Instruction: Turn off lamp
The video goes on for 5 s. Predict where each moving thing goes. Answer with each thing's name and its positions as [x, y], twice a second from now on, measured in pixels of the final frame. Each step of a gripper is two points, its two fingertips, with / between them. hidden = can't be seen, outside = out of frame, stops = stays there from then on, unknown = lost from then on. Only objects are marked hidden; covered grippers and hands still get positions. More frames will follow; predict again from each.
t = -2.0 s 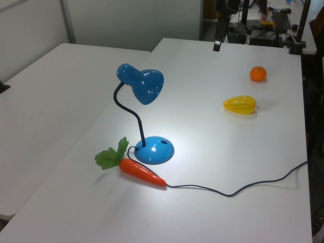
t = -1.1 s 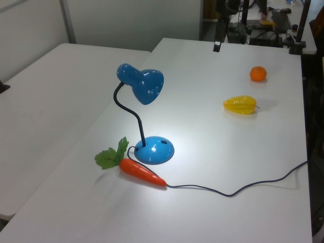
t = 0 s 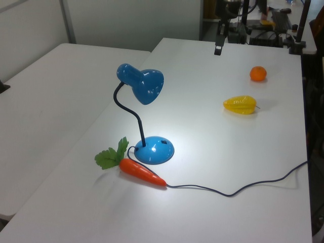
gripper: [218, 54]/[218, 55] [218, 61]/[218, 61] [217, 69]/[217, 69] [209, 80]/[209, 80] [199, 89]/[199, 89] [191, 96]/[191, 96] [184, 106]/[184, 106] [177, 115]/[177, 115] [172, 124]/[172, 124] [170, 130]/[170, 130] [169, 135]/[169, 135]

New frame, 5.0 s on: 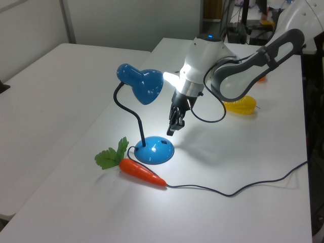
gripper: [169, 135]/[169, 135] [168, 137]/[168, 137] [167, 140]/[167, 140] [165, 140]/[165, 141] [165, 141]/[165, 141] [166, 142]/[166, 142] [166, 142]/[166, 142] [169, 142]/[169, 142] [176, 134]/[176, 134] [200, 105]/[202, 110] [234, 61]/[235, 71]

